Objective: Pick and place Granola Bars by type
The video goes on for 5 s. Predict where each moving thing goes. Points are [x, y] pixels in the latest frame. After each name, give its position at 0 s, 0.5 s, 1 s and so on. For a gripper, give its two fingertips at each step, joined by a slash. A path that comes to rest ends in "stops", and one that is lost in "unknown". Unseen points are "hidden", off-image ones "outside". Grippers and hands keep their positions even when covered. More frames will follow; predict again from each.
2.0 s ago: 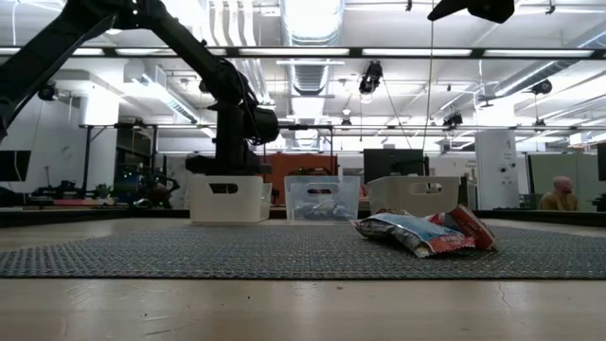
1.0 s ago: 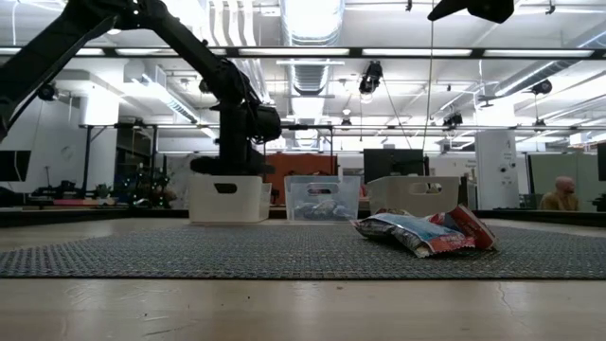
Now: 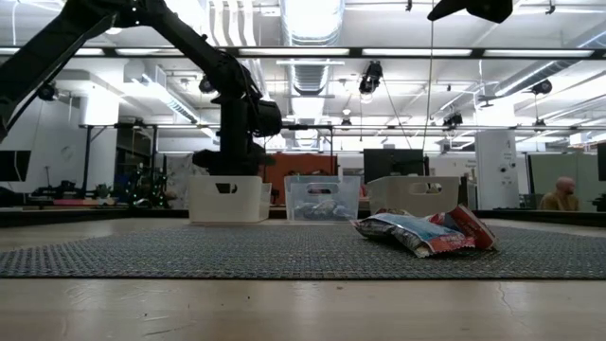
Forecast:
robot's left gripper: [226, 200]/[238, 201] [220, 209]/[233, 210] [216, 214]/[226, 215] [226, 204]/[232, 205] [224, 190]/[231, 191] [227, 187]/[233, 188] [228, 187]/[237, 188] [217, 195]/[231, 198] [214, 206]/[229, 209] [215, 212]/[220, 213] [224, 189]/[225, 190]

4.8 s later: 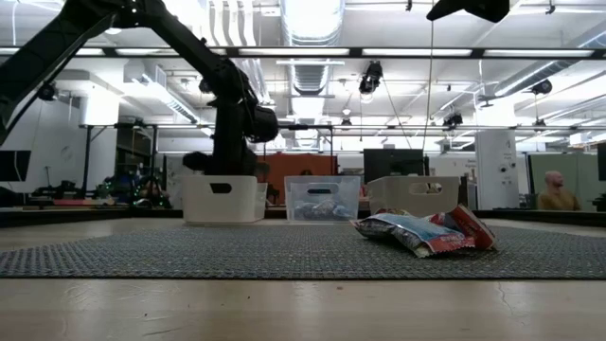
small green granola bar: hidden [244, 159] [291, 140] [338, 121] [370, 106] [396, 118] [406, 145] [403, 160] [405, 167] hidden hidden
robot's left gripper: [221, 205]/[222, 205] [249, 160]/[250, 159] [336, 108]/[337, 107] [364, 104]/[365, 103] [372, 104]/[373, 102] [399, 113]/[399, 111] [409, 145]/[410, 143] [405, 150]/[406, 149] [398, 152]/[404, 146] [399, 146]/[405, 139] [377, 89]/[377, 89]

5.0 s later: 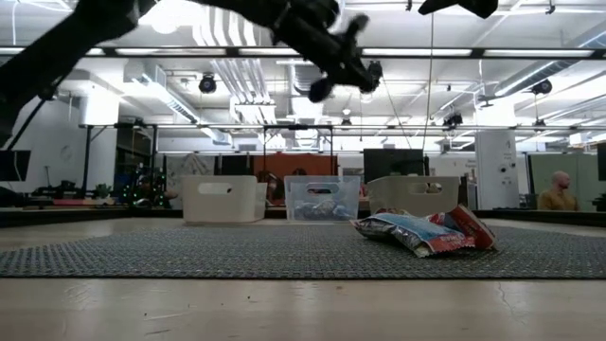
robot's left gripper: [374, 84]/[374, 83] outside outside outside outside outside outside outside outside outside outside
robot's right gripper: outside/[420, 12] outside/[414, 5] outside outside outside [375, 29]/[379, 50] [382, 43]/[390, 66] [356, 59]/[376, 95] [406, 143]/[445, 156] [419, 199]/[454, 197] [409, 209]/[444, 207]

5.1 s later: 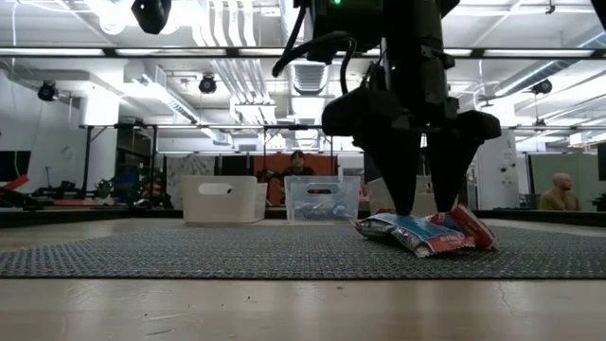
red and blue granola bar: [453, 226] [459, 228] [462, 228] [464, 228] [465, 222] [456, 185] [426, 124] [395, 110] [335, 96] [283, 105] [253, 125]
robot's right gripper: [407, 213]/[443, 211] [413, 226]/[447, 222] [406, 239]/[441, 237] [413, 240]/[442, 238] [423, 239]/[436, 237] [435, 201]/[443, 201] [408, 138]/[415, 140] [396, 123]/[402, 125] [323, 95]/[327, 100] [271, 100]/[274, 105] [243, 125]/[246, 130]

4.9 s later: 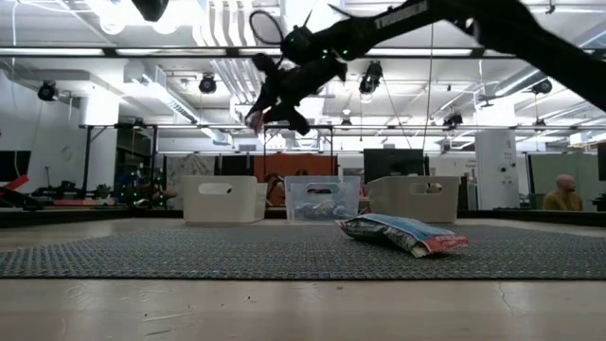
red and blue granola bar: [255, 121] [248, 138] [243, 148] [239, 144] [236, 144] [235, 153] [231, 170] hidden hidden hidden hidden
robot's right gripper: [247, 117]/[250, 121] [237, 143]/[241, 147] [242, 149]/[246, 152] [237, 141]/[241, 145] [234, 138]/[238, 142] [234, 151]/[238, 155] [230, 159]/[237, 166] [224, 149]/[235, 163] [220, 104]/[225, 115] [267, 53]/[267, 53] outside

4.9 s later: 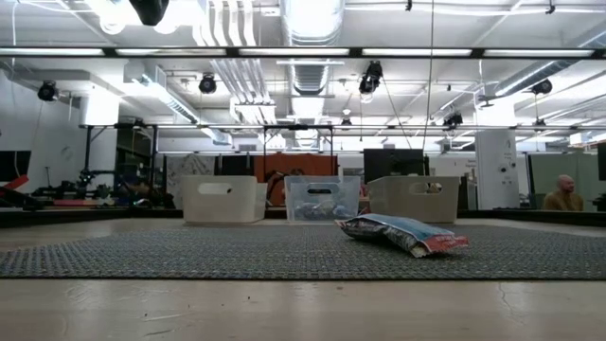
robot's left gripper: outside outside outside [281, 13]/outside [311, 7]/outside [328, 51]/[318, 41] [347, 55]/[331, 54] [359, 62]/[342, 64] [365, 68]/[352, 68] [340, 91]/[328, 90] [344, 93]/[324, 101]
robot's right gripper: outside outside outside [393, 4]/[394, 8] outside outside outside outside outside outside outside

